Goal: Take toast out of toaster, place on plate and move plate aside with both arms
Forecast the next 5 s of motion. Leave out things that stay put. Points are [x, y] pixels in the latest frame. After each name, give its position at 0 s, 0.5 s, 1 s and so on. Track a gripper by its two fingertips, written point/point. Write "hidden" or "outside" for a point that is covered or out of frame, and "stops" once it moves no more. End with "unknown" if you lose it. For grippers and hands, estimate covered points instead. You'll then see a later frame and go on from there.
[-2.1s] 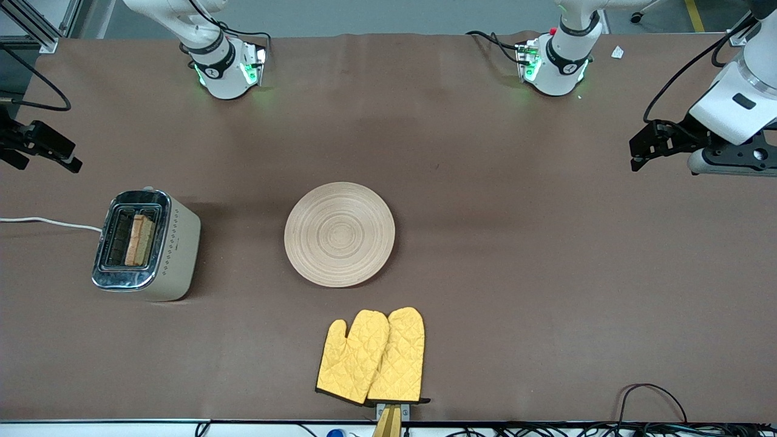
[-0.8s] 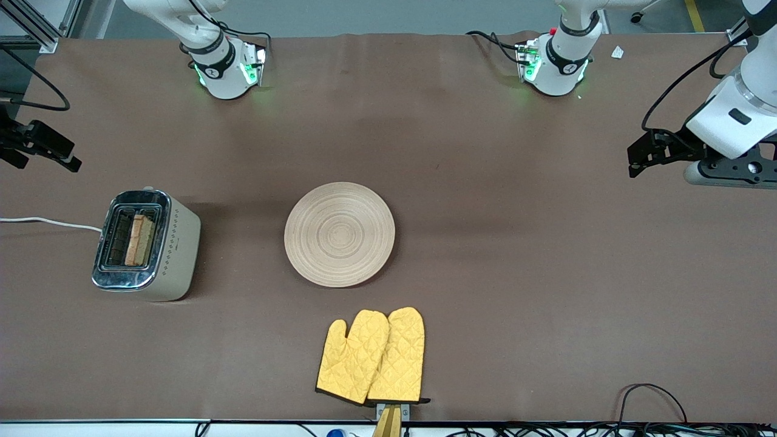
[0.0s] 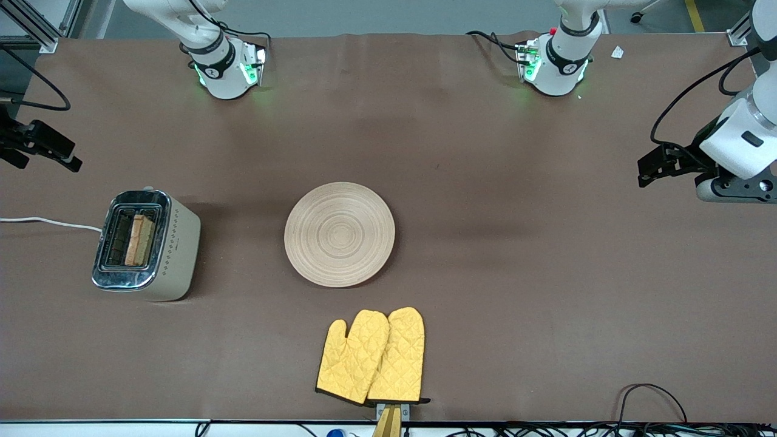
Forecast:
slice of toast: [143, 242] [143, 242] [143, 242] [143, 242] [143, 242] [143, 242] [143, 242] [143, 242] [143, 242] [136, 239] [159, 235]
robot's left gripper: [642, 183]/[693, 185] [639, 184]/[691, 187] [626, 194]/[675, 198] [619, 195]/[668, 199] [620, 195]/[670, 199] [625, 193]/[676, 197] [627, 193]/[677, 196] [628, 193]/[679, 197] [627, 196]/[678, 200] [623, 197]/[672, 201] [621, 196]/[670, 200]
robot's right gripper: [27, 164]/[77, 167] [28, 164]/[77, 167] [23, 163]/[73, 167] [19, 163]/[68, 168] [20, 164]/[69, 168] [21, 164]/[69, 169] [81, 210]/[122, 213] [114, 237]/[151, 240] [132, 242]/[143, 242] [127, 243]/[130, 243] [140, 225]/[143, 225]

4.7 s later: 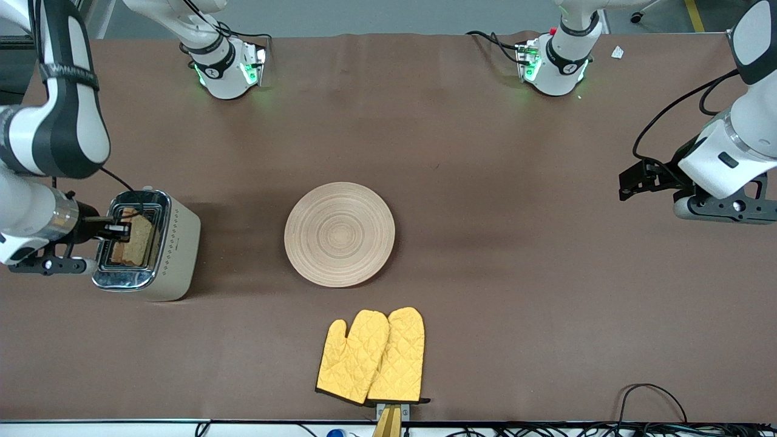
slice of toast: [132, 238] [174, 234] [250, 237] [328, 237] [345, 234] [338, 236] [333, 240] [330, 243] [330, 243] [331, 249] [339, 267]
round wooden plate: [340, 234] [340, 234] [340, 234] [340, 234] [340, 234] [340, 234] [340, 234] [340, 234] [339, 234] [340, 240] [348, 256]
robot's left gripper: [623, 196]/[672, 201] [620, 198]/[668, 202] [619, 200]/[667, 204] [620, 205]/[667, 208] [624, 216]/[668, 217] [545, 242]/[573, 244] [452, 256]/[476, 259] [403, 241]/[417, 244] [390, 235]/[399, 238] [381, 229]/[386, 230] [384, 234]/[386, 235]
robot's right gripper: [123, 237]/[125, 237] [160, 224]/[163, 223] [242, 225]/[244, 225] [331, 230]/[333, 229] [347, 228]/[353, 229] [318, 239]/[345, 244] [225, 265]/[258, 274] [140, 238]/[180, 246] [90, 180]/[132, 187] [61, 157]/[110, 158] [21, 150]/[72, 154]

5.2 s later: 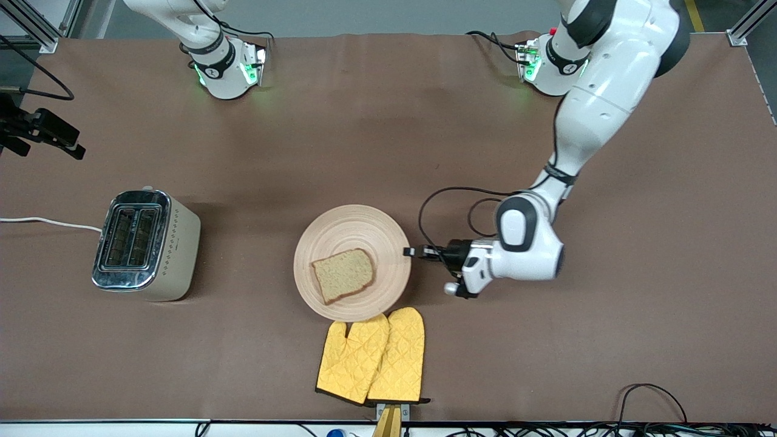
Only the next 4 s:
slice of toast: [342, 276] [433, 284] [522, 291] [541, 276] stops
round wooden plate: [352, 263] [444, 271] [533, 279] [553, 264] stops
robot's left gripper: [403, 251]/[405, 252] [495, 268]/[497, 269] [592, 266]/[593, 266] [608, 254]/[609, 255] [622, 257]/[632, 264] [641, 259]/[665, 265] [609, 241]/[654, 249] [640, 203]/[693, 209] [644, 161]/[699, 165]

